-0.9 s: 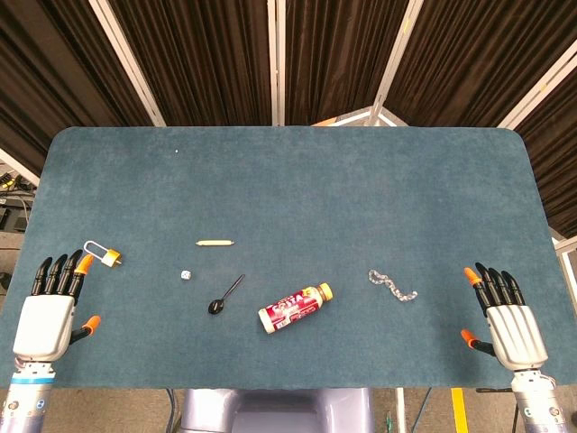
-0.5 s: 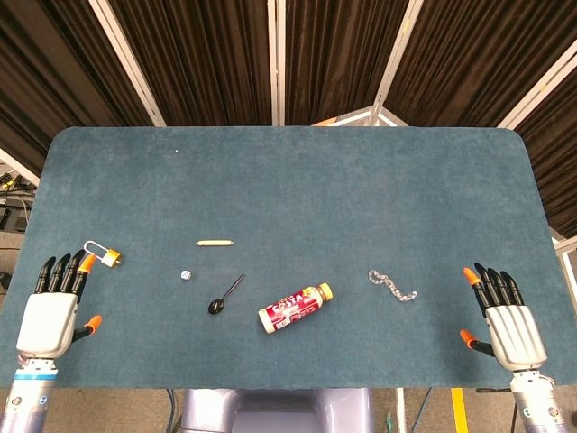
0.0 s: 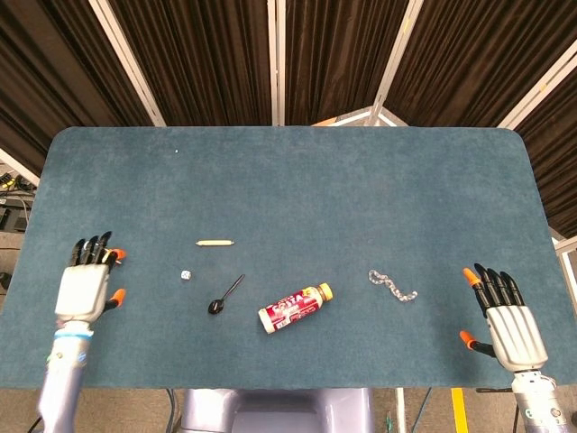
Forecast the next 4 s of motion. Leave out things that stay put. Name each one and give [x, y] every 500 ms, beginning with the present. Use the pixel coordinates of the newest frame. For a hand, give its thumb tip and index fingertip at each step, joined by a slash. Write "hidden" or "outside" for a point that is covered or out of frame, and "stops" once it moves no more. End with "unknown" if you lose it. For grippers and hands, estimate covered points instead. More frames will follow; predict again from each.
small white die: [186, 275] [186, 275] [186, 275] [186, 275] hidden hidden [212, 260] [197, 269] [187, 276]
left hand: [122, 291]/[123, 253] [166, 284]/[169, 252] [177, 285]/[180, 257] [184, 285]/[187, 263] [187, 283]/[190, 267] [187, 277]/[190, 262] [197, 258]/[203, 231] [165, 276]/[165, 230] [139, 293]/[135, 235]

